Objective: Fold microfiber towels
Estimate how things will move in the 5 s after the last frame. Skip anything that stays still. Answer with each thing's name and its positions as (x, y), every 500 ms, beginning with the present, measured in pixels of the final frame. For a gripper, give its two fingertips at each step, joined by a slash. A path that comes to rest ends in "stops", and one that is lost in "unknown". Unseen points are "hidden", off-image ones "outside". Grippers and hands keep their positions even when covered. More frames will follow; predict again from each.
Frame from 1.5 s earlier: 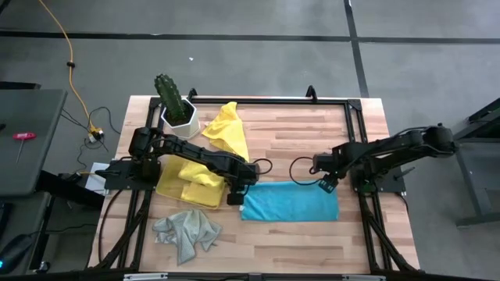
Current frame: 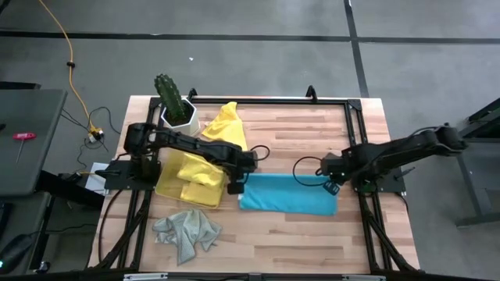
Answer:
robot's left gripper: (240, 176)/(240, 176) (238, 169)/(238, 169) (242, 163)/(242, 163) (239, 168)/(239, 168) (239, 177)/(238, 177) (237, 187)/(237, 187) (236, 192)/(235, 195) (256, 190)/(254, 197) (266, 190)/(265, 197) (271, 190)/(270, 197) (259, 186)/(258, 193)
robot's right gripper: (335, 180)/(335, 180) (335, 174)/(335, 174) (333, 176)/(333, 176) (329, 185)/(329, 185) (331, 194)/(331, 194) (333, 197)/(333, 197) (332, 206)/(334, 202) (324, 212)/(327, 204) (317, 199)/(318, 198) (330, 199)/(330, 199) (333, 200)/(333, 200)

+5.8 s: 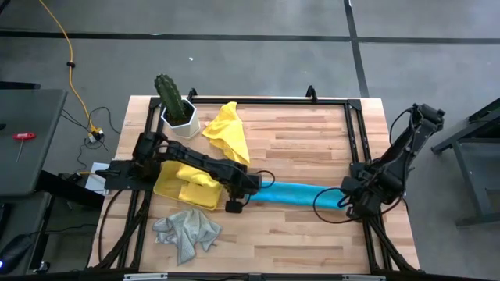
robot's left gripper: (240, 193)/(240, 194) (242, 191)/(242, 191) (242, 191)/(242, 191) (242, 191)/(242, 191) (243, 191)/(243, 191) (243, 191)/(243, 191) (246, 191)/(246, 191) (245, 191)/(245, 191) (245, 192)/(245, 192) (249, 192)/(249, 192) (256, 193)/(256, 193)
robot's right gripper: (350, 201)/(350, 201) (350, 204)/(352, 197) (344, 202)/(346, 195) (341, 201)/(343, 193) (340, 196)/(346, 192) (337, 198)/(345, 197) (339, 196)/(347, 196) (336, 199)/(344, 200) (342, 193)/(343, 193) (334, 194)/(334, 194) (307, 191)/(307, 191)

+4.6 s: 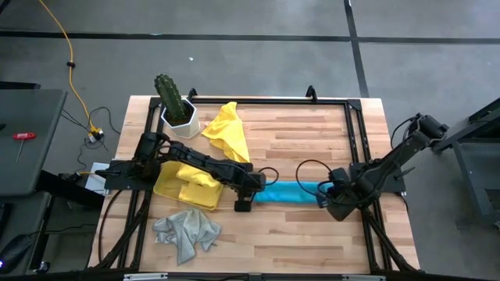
blue microfiber towel: (294, 191) (289, 192) (286, 192) (285, 192) (284, 192) (285, 191) (284, 191) (283, 191) stops
robot's left gripper: (250, 192)/(250, 192) (258, 194)/(258, 194) (262, 196)/(262, 196) (262, 195)/(262, 195) (261, 195)/(261, 195) (255, 195)/(255, 195) (271, 193)/(271, 193) (279, 188)/(279, 188) (271, 194)/(271, 194) (282, 174)/(283, 179) (280, 171)/(283, 180)
robot's right gripper: (330, 194)/(330, 194) (303, 189)/(303, 189) (282, 187)/(282, 187) (274, 195)/(274, 195) (269, 193)/(272, 192) (278, 190)/(282, 184) (310, 194)/(313, 189) (308, 186)/(310, 181) stops

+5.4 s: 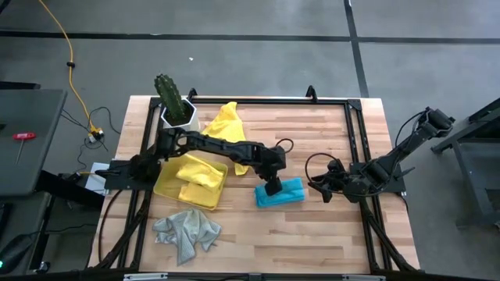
blue microfiber towel: (280, 192) (277, 192) (269, 192) (229, 192) (196, 192) (195, 191) stops
gray microfiber towel: (187, 233) (187, 233) (187, 233) (187, 233) (187, 233) (187, 233) (187, 233) (187, 233) (187, 233) (219, 227) (259, 221)
robot's left gripper: (276, 179)/(279, 187) (271, 186)/(273, 195) (260, 200)/(260, 200) (228, 187)/(228, 187) (189, 191)/(189, 191) (191, 182)/(191, 183) (190, 177)/(187, 185) (185, 207)/(182, 217) (177, 253)/(177, 255) (206, 247)/(206, 247) (258, 233)/(258, 233)
robot's right gripper: (308, 184)/(311, 179) (308, 183)/(311, 179) (309, 183)/(312, 179) (309, 180)/(312, 175) (309, 180)/(312, 176) (308, 180)/(311, 177) (308, 181)/(311, 177) (307, 182)/(310, 178) (307, 183)/(310, 179) (309, 196)/(310, 191) (314, 207)/(314, 201)

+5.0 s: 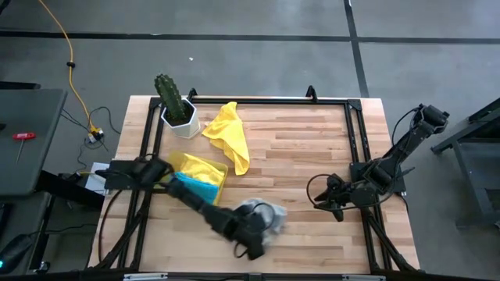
gray microfiber towel: (259, 221) (285, 198) (285, 197) (285, 196) (286, 195) (285, 194) (285, 194) (285, 193) (285, 192) (286, 188) (290, 188)
robot's left gripper: (258, 233)/(258, 233) (294, 198)/(294, 198) (292, 195)/(292, 195) (298, 221)/(298, 221) (298, 219)/(298, 219) (295, 221)/(294, 227) (287, 221)/(287, 221) (288, 194)/(288, 194) (286, 170)/(286, 170) (279, 154)/(279, 154) (278, 154)/(278, 155)
robot's right gripper: (314, 207)/(314, 201) (313, 201)/(313, 194) (311, 196)/(313, 190) (311, 184)/(313, 179) (314, 182)/(318, 177) (315, 181)/(319, 176) (314, 187)/(317, 182) (316, 198)/(318, 190) (314, 203)/(315, 195) (316, 208)/(316, 207) (333, 174)/(333, 174)

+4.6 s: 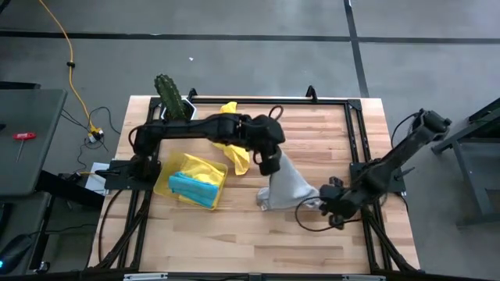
gray microfiber towel: (287, 187) (291, 188) (289, 186) (288, 186) (288, 186) (288, 186) (287, 184) (285, 187) (281, 192) (290, 206) (291, 199)
robot's left gripper: (279, 150)/(279, 150) (277, 157)/(277, 157) (272, 149)/(273, 155) (280, 172)/(280, 183) (284, 220)/(283, 231) (280, 217)/(280, 228) (271, 221)/(271, 222) (263, 180)/(263, 180) (247, 164)/(247, 165) (259, 196)/(259, 196) (261, 162)/(261, 162)
robot's right gripper: (320, 209)/(320, 209) (334, 172)/(334, 172) (332, 173)/(332, 173) (332, 172)/(332, 172) (332, 172)/(332, 172) (332, 172)/(332, 172) (331, 177)/(331, 177) (330, 190)/(330, 190) (349, 192)/(349, 192) (362, 214)/(362, 214) (328, 172)/(328, 172)

